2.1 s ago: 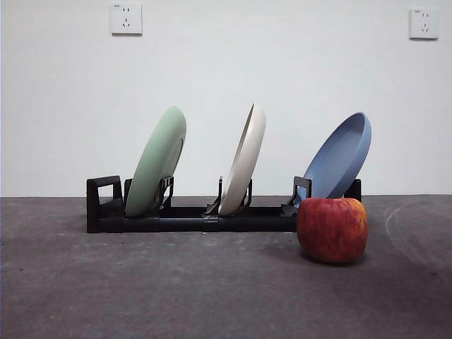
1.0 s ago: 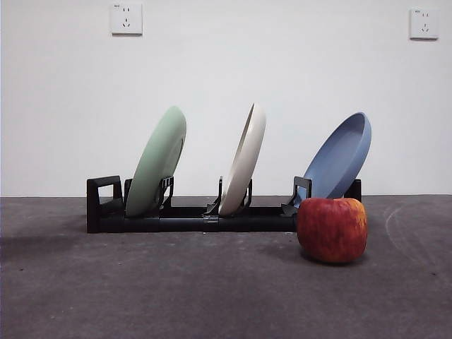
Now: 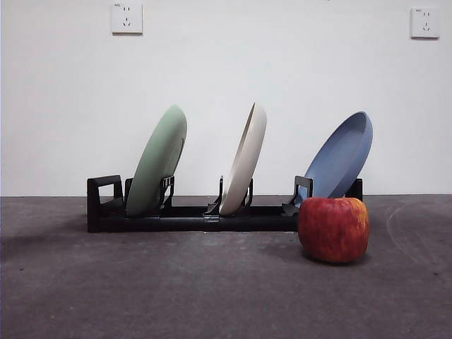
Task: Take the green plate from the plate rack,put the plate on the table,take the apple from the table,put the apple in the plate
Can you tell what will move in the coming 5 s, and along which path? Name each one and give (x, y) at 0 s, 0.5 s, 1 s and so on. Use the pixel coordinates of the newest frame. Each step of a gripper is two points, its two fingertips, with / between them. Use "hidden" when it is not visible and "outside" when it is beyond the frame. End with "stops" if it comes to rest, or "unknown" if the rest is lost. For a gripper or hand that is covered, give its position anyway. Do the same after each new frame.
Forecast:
green plate: (156, 161) (156, 161) (156, 161) (156, 161) (156, 161) (157, 161) (158, 159) (162, 91) hidden (62, 21) (131, 190)
left gripper: outside (126, 21)/(158, 0) (138, 71)/(177, 44) (149, 119)/(191, 100) (162, 115)/(195, 102) (168, 113)/(187, 110) (180, 114)/(188, 115) (184, 52)/(192, 54) outside outside (194, 189)/(203, 196)
right gripper: outside (308, 0)/(359, 20) (315, 0)/(368, 24) (318, 0)/(372, 26) (319, 0)/(373, 26) (320, 0)/(373, 27) (319, 0)/(373, 26) (320, 0)/(374, 27) (319, 0)/(372, 26) (320, 0)/(374, 25) (324, 0)/(379, 27)

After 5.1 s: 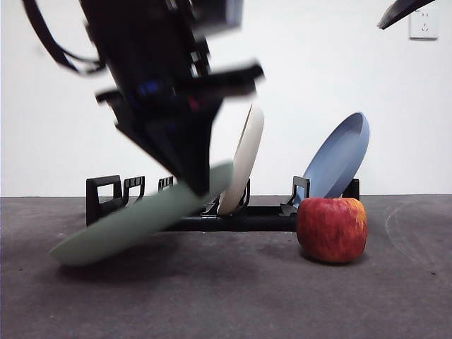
green plate: (141, 214) (139, 242) (139, 250) stops
red apple: (332, 230) (332, 230) (332, 230) (332, 230) (332, 230) (332, 230) (332, 227) (333, 211) (165, 57) (146, 179) (153, 214)
left gripper: (194, 189)/(203, 196) (188, 239)/(209, 250) (186, 159)/(217, 160) outside outside outside outside outside outside outside outside
right gripper: (324, 0)/(379, 28) (324, 0)/(380, 28) (335, 4)/(396, 33) (337, 36)/(404, 63) (319, 90)/(392, 112) (292, 155)/(366, 162) (287, 212)/(357, 208) (301, 200)/(357, 193) (142, 31)/(198, 58) (119, 164)/(178, 168) (124, 202)/(184, 200)

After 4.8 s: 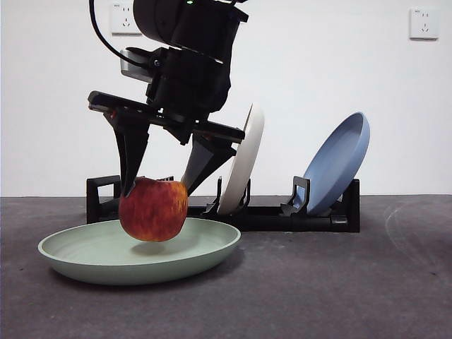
red apple: (153, 209) (152, 222) (148, 222) stops
right gripper: (125, 196)/(185, 196) (123, 211)/(182, 207) (114, 219)/(190, 219) (114, 171)/(195, 179) (116, 57)/(197, 91) outside outside outside outside outside outside

